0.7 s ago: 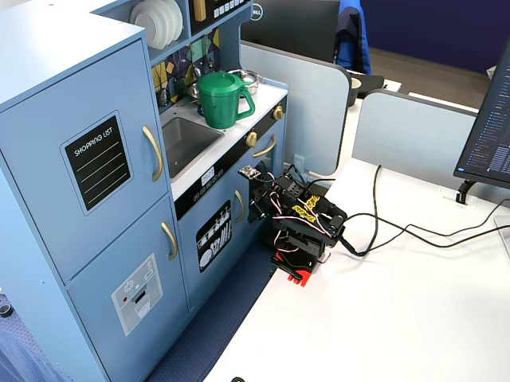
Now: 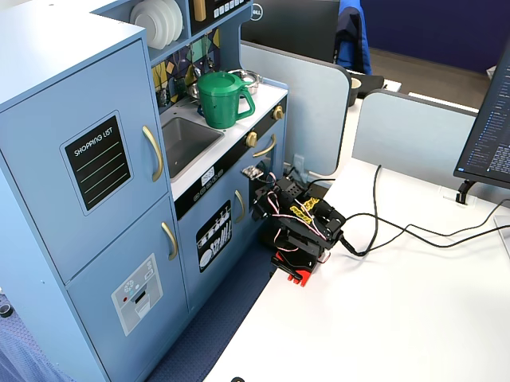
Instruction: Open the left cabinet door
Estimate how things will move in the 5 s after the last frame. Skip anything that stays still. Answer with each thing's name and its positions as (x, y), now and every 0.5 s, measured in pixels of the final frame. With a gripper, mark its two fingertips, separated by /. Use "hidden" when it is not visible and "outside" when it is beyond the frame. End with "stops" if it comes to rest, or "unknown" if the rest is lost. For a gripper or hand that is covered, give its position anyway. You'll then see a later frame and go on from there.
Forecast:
blue cabinet door with shopping list: (94, 158) (94, 158) (94, 158) (94, 158) (94, 158) (96, 159) (102, 163) (111, 168) (112, 169) (113, 170) (119, 179)
black robot gripper: (253, 218)/(255, 220) (226, 195)/(227, 200) (199, 172)/(199, 180) (178, 158)/(177, 168) (166, 156)/(165, 167) (160, 160)/(160, 172) (162, 170)/(165, 184) (182, 174)/(186, 190) (198, 157)/(203, 173) (197, 150)/(196, 163) (190, 182)/(191, 196)

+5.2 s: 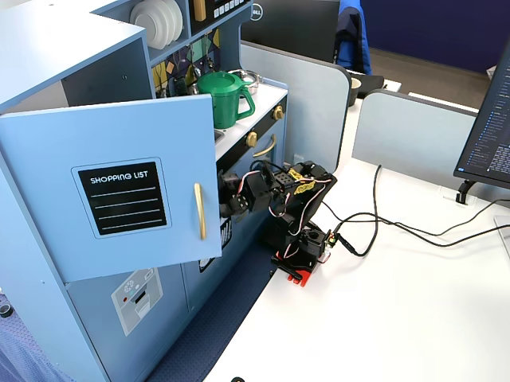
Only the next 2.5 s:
black robot gripper: (196, 201)/(200, 215) (194, 189)/(196, 200) (224, 197)/(227, 202) (247, 216)/(249, 218) (249, 220)/(250, 223) (249, 220)/(251, 223)

